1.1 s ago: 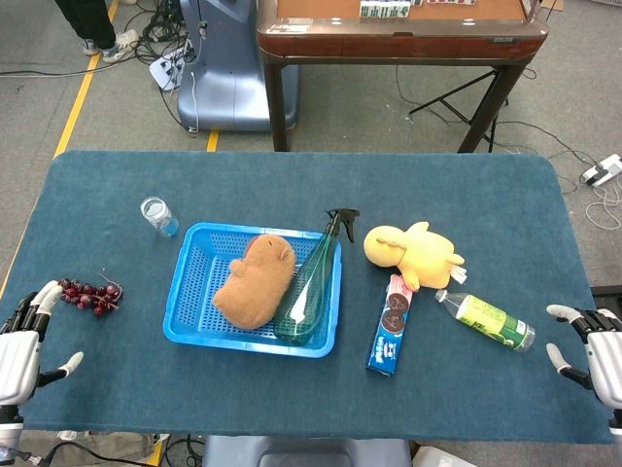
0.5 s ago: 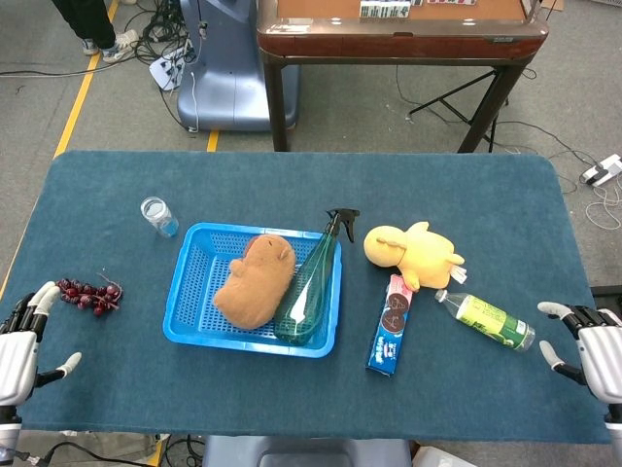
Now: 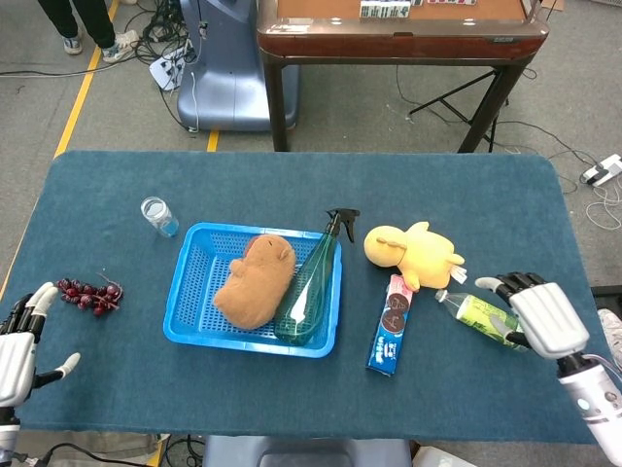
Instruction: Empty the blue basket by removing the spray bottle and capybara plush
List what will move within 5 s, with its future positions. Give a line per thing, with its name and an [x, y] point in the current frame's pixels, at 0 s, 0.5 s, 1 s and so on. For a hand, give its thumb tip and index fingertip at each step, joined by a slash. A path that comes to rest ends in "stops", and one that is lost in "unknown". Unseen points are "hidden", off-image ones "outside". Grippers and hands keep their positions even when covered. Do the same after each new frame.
green spray bottle: [311, 284] [311, 284] [311, 284] [311, 282] [309, 280] [302, 283] [291, 277] [324, 245] [388, 194] [398, 198] [406, 208]
brown capybara plush: [256, 281] [256, 281] [256, 281] [256, 281] [255, 279] [246, 280] [234, 276] [261, 299] stops
left robot hand: [78, 356]/[55, 290] [74, 360]/[51, 293] [68, 361]/[43, 295] [62, 363]/[35, 297] [57, 364]/[28, 298] [56, 364]/[28, 298] [53, 363]/[23, 297] [56, 362]/[26, 295] [63, 361]/[35, 295] [59, 363]/[30, 297] [58, 363]/[30, 297]
right robot hand: [492, 318]/[476, 282] [404, 279]/[366, 251] [342, 277]/[301, 244] [330, 267]/[300, 243] [324, 263]/[296, 245] [319, 267]/[292, 250] [315, 263]/[284, 244] [363, 233]/[332, 207] [428, 201]/[413, 163] [430, 209]/[421, 172] [436, 224]/[426, 182]

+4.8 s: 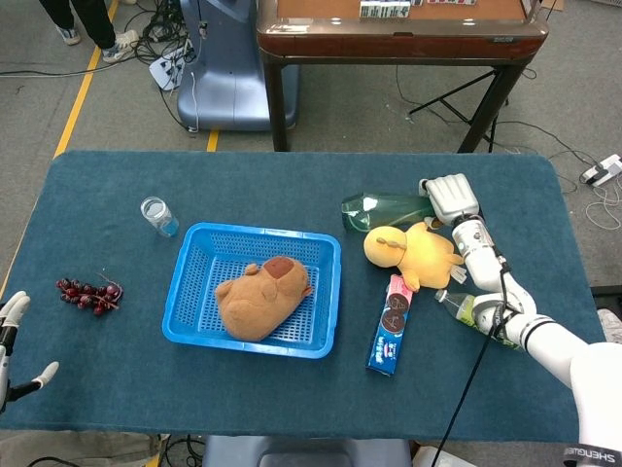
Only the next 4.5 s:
green spray bottle: [401, 211] [411, 204] stops
brown capybara plush: [261, 298] [261, 298] [261, 298] [261, 298] [261, 298] [263, 298] [263, 297] [256, 286] [202, 249] [138, 244]
left robot hand: [56, 364]/[28, 298] [62, 360]/[35, 294] [73, 347]/[52, 280] [141, 329]/[147, 262] [215, 332]/[240, 270] [243, 326]/[259, 268] [257, 320]/[269, 269] [247, 305]/[255, 262] [196, 272]/[187, 229] [136, 267]/[121, 227]
right robot hand: [430, 222]/[423, 185] [444, 226]/[431, 178] [454, 227]/[437, 173] [529, 266]/[522, 203] [551, 280]/[551, 217] [557, 284]/[558, 221] [561, 285]/[565, 222] [560, 283]/[567, 219] [557, 283]/[563, 219] [553, 284]/[558, 221]

